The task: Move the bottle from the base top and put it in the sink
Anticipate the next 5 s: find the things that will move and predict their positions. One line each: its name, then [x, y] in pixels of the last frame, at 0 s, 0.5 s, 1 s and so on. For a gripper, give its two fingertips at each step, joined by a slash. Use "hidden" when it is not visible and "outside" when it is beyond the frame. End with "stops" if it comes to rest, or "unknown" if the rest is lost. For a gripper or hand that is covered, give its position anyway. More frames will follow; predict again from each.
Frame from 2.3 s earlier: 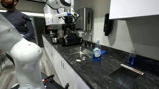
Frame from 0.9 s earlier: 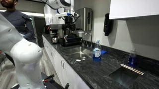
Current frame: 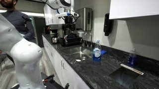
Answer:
gripper: [72, 35]/[65, 35] [72, 35]/[65, 35] [72, 35]/[65, 35] [72, 35]/[65, 35] [72, 35]/[65, 35] [72, 35]/[65, 35] [72, 35]/[65, 35] [72, 35]/[66, 35] [75, 38]/[72, 37] [80, 40]/[78, 39] [85, 42]/[84, 41]

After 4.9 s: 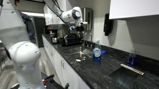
blue dish soap bottle: [97, 52] [97, 52] [97, 52] [97, 52] [97, 52] [97, 52] [96, 52] [92, 50] [86, 46] [86, 52] [86, 57]
gripper: [83, 42]/[82, 41] [89, 43]/[88, 42] [95, 43]/[93, 43] [96, 44]/[95, 43] [97, 45]/[96, 44] [98, 46]/[97, 46] [98, 47]/[97, 46] [94, 44]/[93, 44] [87, 42]/[86, 42] [86, 48]/[84, 47] [90, 52]/[87, 51]

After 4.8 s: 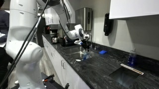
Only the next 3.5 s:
gripper: [88, 51]/[86, 50] [90, 53]/[87, 52] [89, 53]/[87, 53] [89, 55]/[86, 54] [88, 55]/[86, 54] [88, 54]/[84, 53] [87, 55]/[83, 54] [82, 51]/[78, 50]

